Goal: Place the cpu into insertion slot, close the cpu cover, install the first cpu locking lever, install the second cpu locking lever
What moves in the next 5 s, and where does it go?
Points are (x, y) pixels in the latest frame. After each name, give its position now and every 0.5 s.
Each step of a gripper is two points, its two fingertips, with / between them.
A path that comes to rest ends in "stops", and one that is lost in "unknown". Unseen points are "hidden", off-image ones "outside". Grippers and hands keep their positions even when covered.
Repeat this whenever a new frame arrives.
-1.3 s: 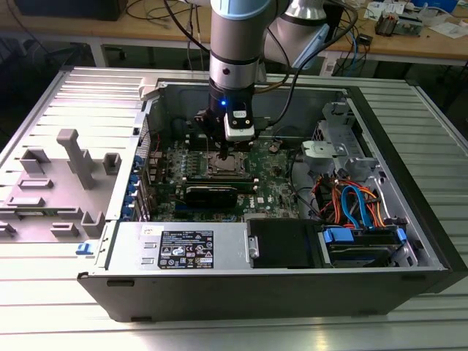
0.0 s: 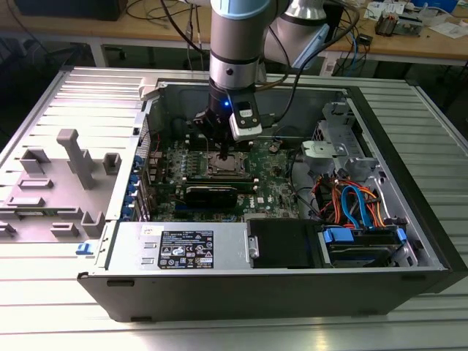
gripper: (224, 156)/(224, 156) (224, 153)/(224, 153) (226, 153)/(226, 153) (231, 153)/(231, 153) (231, 153)/(231, 153) (230, 153)/(230, 153) (230, 153)/(230, 153) (228, 152)/(228, 152) (223, 152)/(223, 152) (219, 151)/(219, 151) (215, 151)/(215, 151)

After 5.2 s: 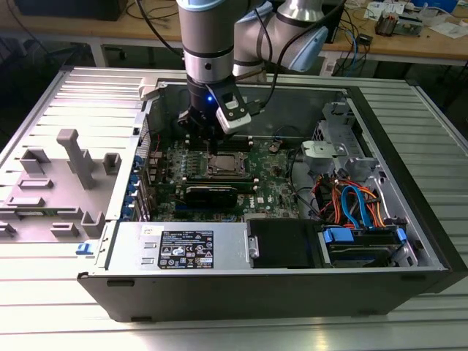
gripper: (214, 150)/(214, 150) (212, 149)/(211, 149) (210, 149)/(209, 149) (210, 149)/(209, 149) (209, 149)/(209, 149) (207, 149)/(207, 149) (206, 149)/(206, 149) (206, 148)/(205, 148) (202, 147)/(202, 147) (201, 146)/(201, 146) (201, 143)/(201, 143)

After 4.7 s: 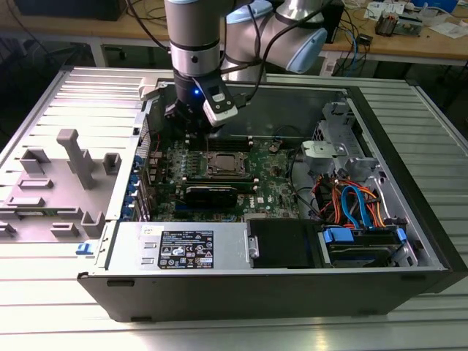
gripper: (201, 144)/(201, 144) (201, 141)/(201, 141) (201, 138)/(201, 138) (201, 137)/(201, 137) stops

